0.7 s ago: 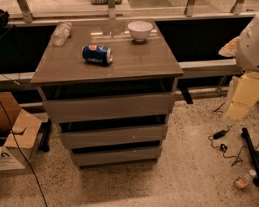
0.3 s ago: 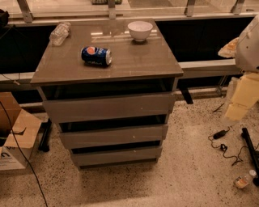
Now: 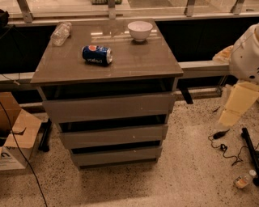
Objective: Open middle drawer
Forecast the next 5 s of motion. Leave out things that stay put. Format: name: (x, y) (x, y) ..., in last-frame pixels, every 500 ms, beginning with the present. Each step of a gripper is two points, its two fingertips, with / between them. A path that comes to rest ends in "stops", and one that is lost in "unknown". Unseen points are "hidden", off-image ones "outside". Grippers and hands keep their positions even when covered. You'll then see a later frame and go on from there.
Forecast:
robot gripper: (219, 128)/(213, 59) (200, 133)/(202, 72) (188, 135)/(192, 78) (177, 136)/(182, 83) (163, 140)/(170, 92) (153, 145)/(161, 101) (151, 147)/(159, 106) (145, 149)/(155, 110) (140, 150)/(153, 115) (137, 149)/(153, 119) (136, 148)/(151, 121)

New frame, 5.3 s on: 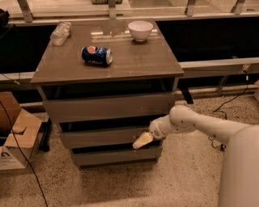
gray middle drawer: (114, 132) (114, 132) (114, 132) (114, 136) (114, 139) (114, 139) (114, 138) (114, 138) (114, 139) (114, 145) (115, 148)
robot gripper: (135, 146)/(151, 123) (134, 144)/(148, 122) (133, 142)/(146, 121) (135, 140)/(141, 130) (136, 143)/(138, 135) (135, 146)/(139, 134) (133, 154)/(142, 129) (136, 156)/(144, 129) (139, 153)/(143, 137) (142, 157)/(144, 147) (144, 166)/(146, 153)

